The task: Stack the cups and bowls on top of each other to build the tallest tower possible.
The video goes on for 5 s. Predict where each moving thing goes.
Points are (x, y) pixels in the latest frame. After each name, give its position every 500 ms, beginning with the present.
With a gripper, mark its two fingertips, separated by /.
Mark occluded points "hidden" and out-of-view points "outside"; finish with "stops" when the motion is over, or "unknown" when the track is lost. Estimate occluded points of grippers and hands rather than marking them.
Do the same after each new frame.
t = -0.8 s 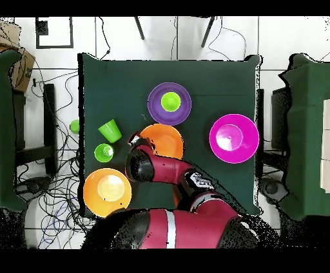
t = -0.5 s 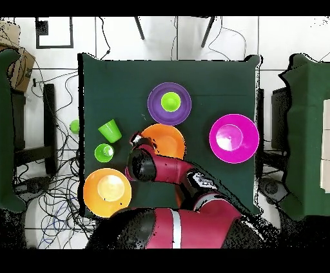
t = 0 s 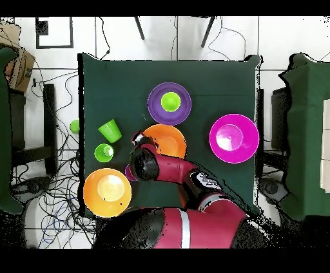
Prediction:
orange bowl: (164, 146) (165, 147) (167, 148) (169, 151) (169, 152) (169, 153) (157, 181) (161, 190) (167, 187) (176, 181) (202, 169)
purple cup: (134, 172) (134, 172) (134, 172) (134, 172) (134, 172) (134, 172) (127, 165) (128, 154) (137, 149) (146, 149) (147, 149)
gripper: (144, 131)/(151, 136) (145, 131)/(152, 136) (146, 136)/(150, 139) (148, 141)/(150, 143) (149, 144)/(150, 145) (150, 147)/(150, 147) (150, 159)/(150, 159) (151, 172)/(151, 172) (152, 170)/(152, 170) (161, 163)/(161, 163) (184, 154)/(184, 154)

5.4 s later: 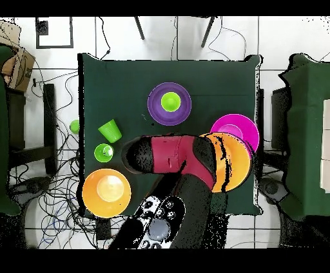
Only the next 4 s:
orange bowl: (221, 163) (220, 149) (207, 143) (189, 139) (183, 140) (187, 143) stops
gripper: (199, 144)/(199, 144) (203, 132)/(203, 132) (199, 119)/(199, 119) (187, 109)/(189, 111) (165, 119)/(172, 128) (160, 121)/(166, 131) (166, 107)/(173, 116) (184, 112)/(193, 119) (200, 124)/(208, 132)

